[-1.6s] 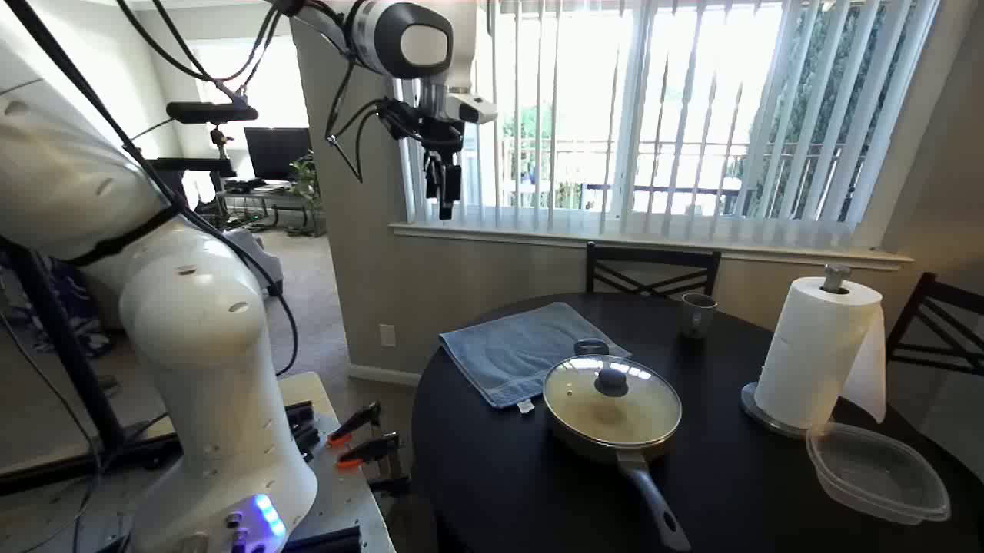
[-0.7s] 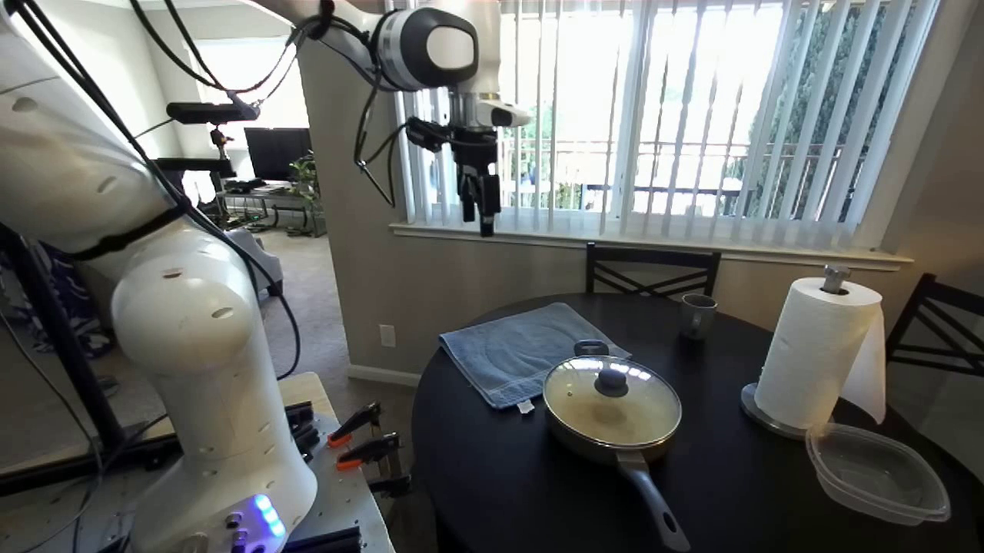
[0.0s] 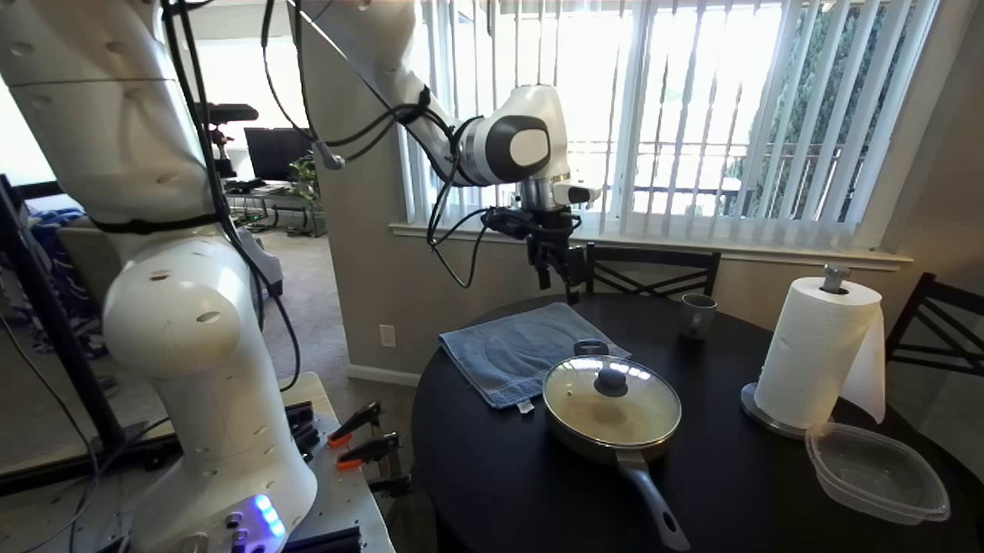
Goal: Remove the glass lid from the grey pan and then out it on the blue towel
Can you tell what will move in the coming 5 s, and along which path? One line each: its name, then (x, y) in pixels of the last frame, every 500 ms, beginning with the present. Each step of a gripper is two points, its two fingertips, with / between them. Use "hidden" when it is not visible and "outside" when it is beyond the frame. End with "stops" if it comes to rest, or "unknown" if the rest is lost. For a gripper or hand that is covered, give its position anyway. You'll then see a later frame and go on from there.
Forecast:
gripper: (573, 303)/(547, 290) (584, 321)/(557, 305) (585, 327)/(559, 311) (589, 362)/(561, 341) (603, 381)/(575, 358) (622, 388)/(594, 362) (631, 392)/(602, 366) stops

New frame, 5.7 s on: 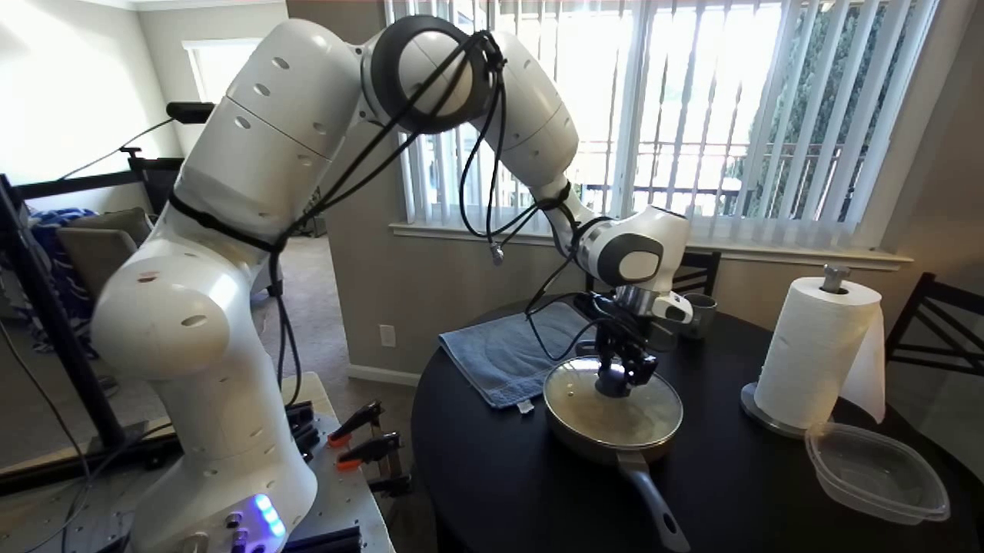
glass lid with grey knob: (613, 401) (613, 400) (599, 385) (571, 357) (548, 350) (525, 342) (511, 337) (519, 341) (524, 345) (522, 349) (520, 353)
gripper: (623, 396)/(604, 378) (621, 393)/(605, 377) (608, 376)/(592, 362) (580, 346)/(562, 336) (544, 326)/(526, 319) (530, 329)/(511, 323) (520, 329)/(500, 322) (534, 329)/(513, 325) (536, 337)/(516, 333) (534, 338)/(512, 333) (544, 332)/(511, 328)

